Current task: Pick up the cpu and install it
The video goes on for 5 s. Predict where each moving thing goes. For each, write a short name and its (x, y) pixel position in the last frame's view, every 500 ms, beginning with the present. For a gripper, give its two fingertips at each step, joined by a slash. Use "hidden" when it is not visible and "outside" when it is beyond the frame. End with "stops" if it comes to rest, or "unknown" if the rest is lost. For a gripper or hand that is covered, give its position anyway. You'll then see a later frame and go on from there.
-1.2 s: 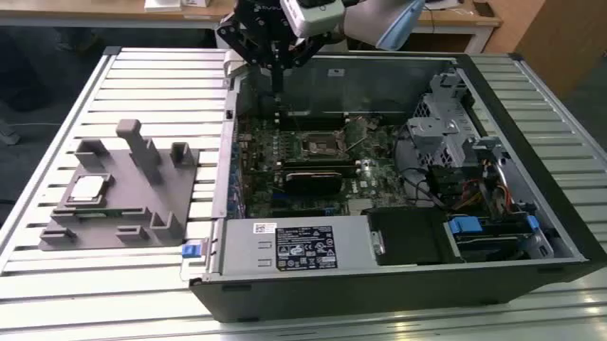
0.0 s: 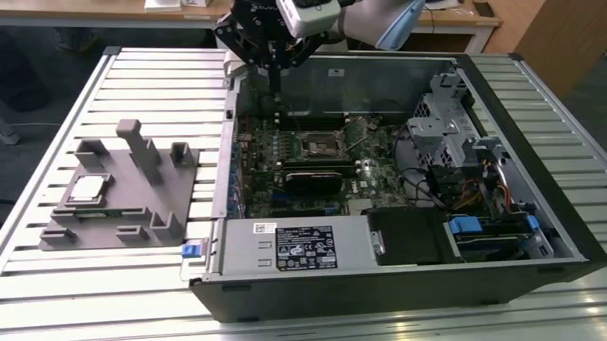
gripper: (276, 98)/(276, 98) (274, 98)/(274, 98) (272, 98)/(272, 98) (270, 99)/(270, 99) (268, 99)/(268, 99) (266, 99)/(266, 99) (264, 99)/(264, 99) (262, 100)/(261, 100) (259, 100)/(258, 100) (256, 100)/(256, 100) (254, 100)/(253, 100)

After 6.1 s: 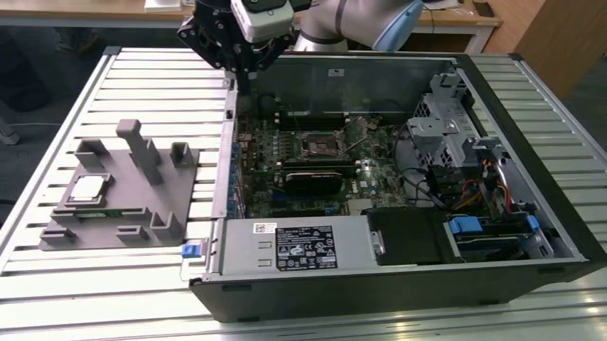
gripper: (248, 101)/(248, 101) (245, 101)/(245, 101) (241, 101)/(240, 101) (236, 101)/(236, 101) (233, 101)/(232, 101) (229, 101)/(229, 101) (225, 102)/(225, 102) (222, 102)/(221, 102) (218, 102)/(218, 102) (215, 102)/(214, 102) (211, 102)/(211, 102)

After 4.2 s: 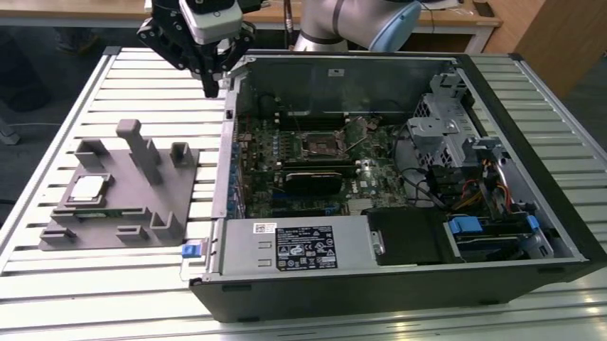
gripper: (217, 102)/(216, 102) (213, 102)/(213, 102) (210, 102)/(209, 102) (206, 103)/(206, 103) (203, 103)/(202, 103) (199, 103)/(198, 103) (195, 103)/(195, 103) (192, 103)/(191, 103) (188, 103)/(188, 103) (184, 104)/(184, 103) (178, 104)/(178, 104)

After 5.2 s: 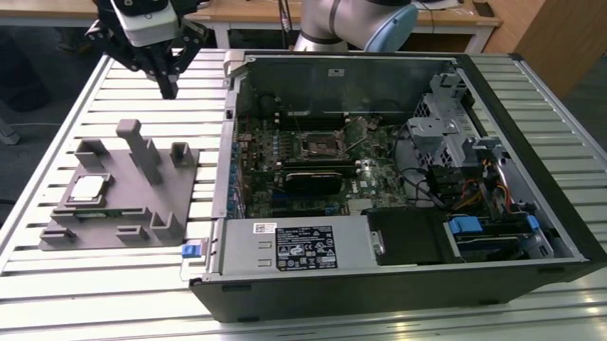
gripper: (177, 104)/(176, 104) (173, 104)/(172, 104) (170, 104)/(169, 104) (167, 104)/(166, 104) (164, 104)/(163, 104) (160, 104)/(160, 104) (157, 104)/(157, 104) (153, 105)/(153, 104) (149, 104)/(149, 104) (145, 105)/(144, 105) (140, 105)/(140, 105)

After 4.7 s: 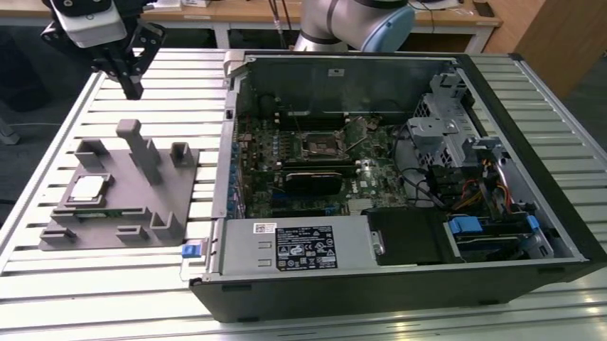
gripper: (143, 105)/(142, 105) (138, 105)/(138, 105) (134, 105)/(133, 105) (129, 105)/(129, 105) (125, 105)/(125, 105) (121, 105)/(120, 105) (117, 105)/(116, 105) (113, 105)/(112, 105) (108, 105)/(108, 105) (104, 105)/(104, 105) (100, 105)/(100, 105)

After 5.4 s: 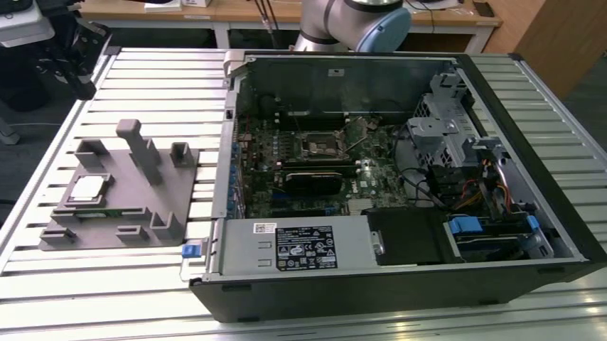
gripper: (97, 105)/(96, 105) (93, 105)/(92, 105) (87, 105)/(87, 105) (82, 105)/(81, 105) (77, 105)/(76, 105) (71, 105)/(71, 105) (66, 106)/(66, 106) (61, 106)/(60, 106) (56, 106)/(55, 106) (50, 106)/(50, 106) (45, 106)/(44, 106)

